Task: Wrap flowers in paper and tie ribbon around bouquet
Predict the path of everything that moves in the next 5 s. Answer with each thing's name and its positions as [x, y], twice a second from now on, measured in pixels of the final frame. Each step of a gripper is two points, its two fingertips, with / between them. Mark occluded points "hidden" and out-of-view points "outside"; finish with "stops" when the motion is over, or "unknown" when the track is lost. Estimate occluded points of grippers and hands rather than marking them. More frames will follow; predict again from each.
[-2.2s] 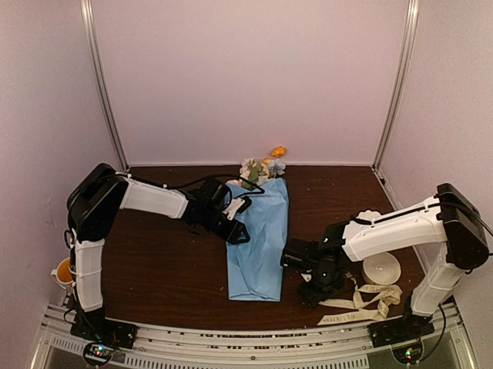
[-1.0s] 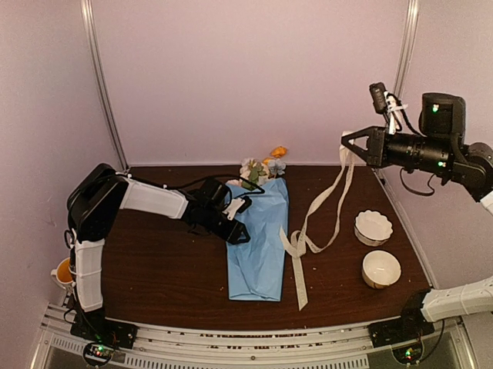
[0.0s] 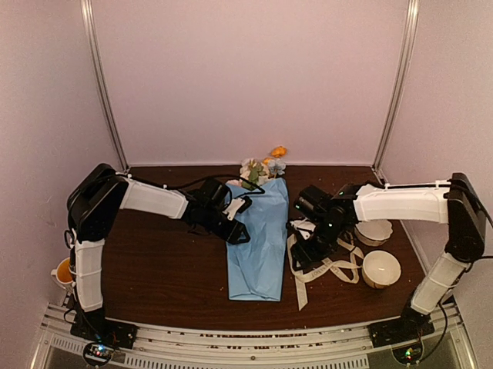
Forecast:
cream printed ribbon: [324, 265] [324, 265] [318, 272] [306, 284] [307, 284] [306, 284] [306, 284] [306, 284] [306, 284] [306, 278] [300, 270]
robot's left gripper: [239, 236]/[248, 240] [240, 235]/[249, 240] [240, 234]/[250, 239] [241, 234]/[250, 239] [241, 234]/[250, 239] [241, 234]/[250, 239] [234, 234]/[246, 243] [263, 299]/[254, 323] [272, 316]/[261, 330] [230, 314]/[230, 314] [209, 291]/[209, 291]
robot's right gripper: [295, 268]/[312, 260] [298, 280]/[298, 279] [277, 295]/[277, 294] [257, 272]/[273, 263] [271, 268]/[289, 269] [264, 266]/[270, 267] [266, 266]/[267, 266] [267, 265]/[267, 265] [267, 266]/[267, 266] [267, 254]/[267, 254] [273, 250]/[273, 250]

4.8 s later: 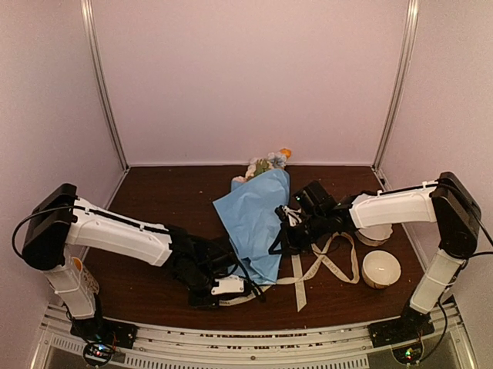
flower bouquet in blue paper: [257, 219] [261, 222] [264, 224] [265, 226] stops
cream printed ribbon: [307, 274] [286, 261] [257, 246] [221, 225] [222, 221] [259, 249] [262, 250] [263, 250] [263, 249] [270, 236] [255, 232]
robot's left gripper: [214, 302]/[214, 303] [196, 263]/[196, 263] [153, 191]/[153, 191] [129, 149]/[129, 149] [182, 128]/[182, 128] [265, 231]/[265, 231] [261, 240]/[261, 240] [261, 240]/[261, 240] [260, 239]/[260, 239] [258, 239]/[258, 239] [254, 241]/[255, 241]
robot's right gripper: [271, 252]/[271, 252] [277, 248]/[277, 249] [281, 257]/[281, 257] [282, 261]/[282, 261] [282, 263]/[282, 263] [281, 264]/[286, 264] [301, 231]/[314, 232] [300, 243]/[316, 241] [305, 240]/[311, 238] [333, 202]/[333, 201] [259, 203]/[259, 203]

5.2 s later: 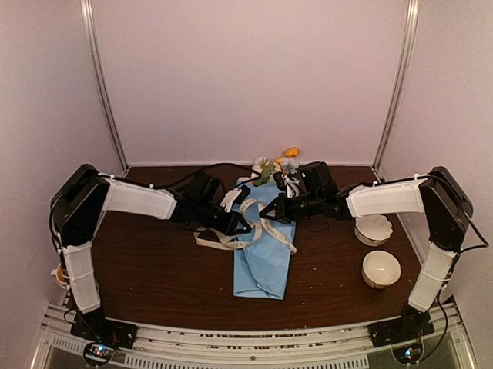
cream printed ribbon: [246, 231] [244, 226] [243, 222] [244, 220] [245, 220] [247, 221] [250, 222] [251, 222] [251, 222] [252, 222] [246, 221]
robot's left gripper: [250, 230]/[250, 230] [218, 213]/[218, 213] [235, 194]/[235, 194] [243, 185]/[244, 185] [244, 189]/[244, 189] [240, 185]/[247, 194] [233, 195]/[246, 208] [230, 208]/[241, 218] [224, 209]/[235, 218] [227, 225]/[228, 226] [219, 206]/[219, 206]
robot's right gripper: [260, 215]/[260, 215] [246, 202]/[246, 202] [246, 200]/[255, 204] [251, 191]/[258, 195] [245, 191]/[248, 192] [248, 194]/[248, 194] [264, 194]/[264, 194] [268, 191]/[268, 191] [271, 193]/[271, 193] [267, 188]/[267, 188] [269, 203]/[269, 203]

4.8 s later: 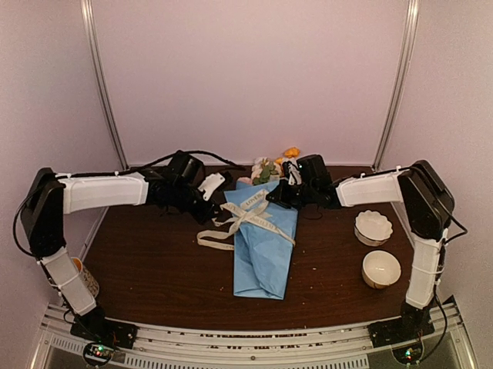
cream printed ribbon: [246, 221] [246, 223] [243, 229] [241, 239] [240, 251] [242, 250] [239, 251] [242, 249] stops
robot's left gripper: [221, 214]/[221, 214] [219, 207]/[220, 207] [198, 216]/[198, 216] [196, 246]/[198, 253] [233, 238]/[235, 264] [252, 241]/[253, 253] [255, 232]/[255, 232] [258, 225]/[258, 226] [258, 229]/[258, 229] [260, 223]/[260, 223] [261, 220]/[261, 220]
robot's right gripper: [268, 198]/[268, 198] [269, 207]/[269, 207] [270, 212]/[270, 212] [269, 214]/[269, 214] [267, 212]/[267, 212] [268, 213]/[268, 213] [262, 239]/[262, 239] [270, 252]/[275, 250] [286, 226]/[294, 226] [291, 248]/[296, 247] [276, 248]/[284, 248]

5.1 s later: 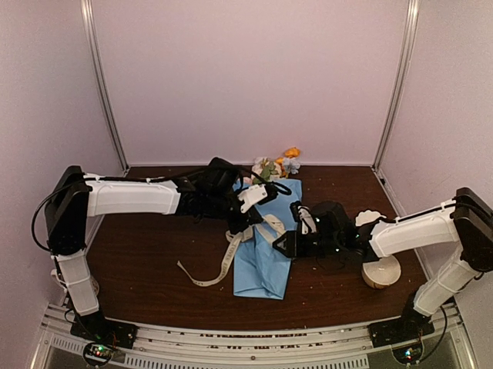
cream printed ribbon: [242, 246] [242, 246] [242, 246] [242, 249] [243, 250] [243, 251] [244, 246] [248, 236] [253, 223] [249, 214] [248, 211]
robot's left gripper: [261, 220]/[261, 220] [261, 221]/[261, 221] [257, 218]/[257, 219] [256, 223]/[256, 223] [244, 210]/[255, 229] [213, 271]/[221, 287] [217, 276]/[217, 276] [182, 254]/[183, 254] [191, 228]/[191, 228] [202, 230]/[202, 231] [213, 219]/[213, 220]
robot's right gripper: [273, 245]/[283, 245] [278, 237]/[291, 239] [283, 239]/[283, 239] [274, 255]/[275, 255] [282, 259]/[282, 259] [279, 252]/[279, 252] [286, 242]/[286, 242] [303, 198]/[303, 198] [287, 182]/[287, 182] [269, 152]/[269, 152] [263, 159]/[263, 159]

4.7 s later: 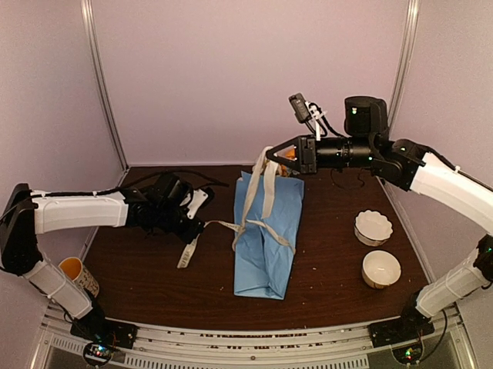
cream printed ribbon: [246, 211] [249, 211] [255, 220] [269, 234] [274, 244] [271, 242] [267, 235] [265, 233] [268, 242] stops
robot's left gripper: [202, 229]/[202, 229] [218, 218]/[218, 218] [199, 192]/[199, 192] [146, 244]/[146, 243] [140, 244]/[140, 244] [140, 244]/[140, 244] [182, 181]/[182, 181] [223, 187]/[223, 187] [222, 160]/[223, 161] [223, 156]/[223, 156] [217, 168]/[217, 168]
robot's right gripper: [267, 154]/[267, 154] [262, 159]/[262, 159] [292, 150]/[293, 150] [414, 226]/[414, 227] [419, 235]/[419, 235] [415, 229]/[415, 229] [353, 178]/[353, 178] [336, 246]/[353, 247] [276, 228]/[288, 212] [245, 212]/[250, 207] [248, 212]/[248, 212]

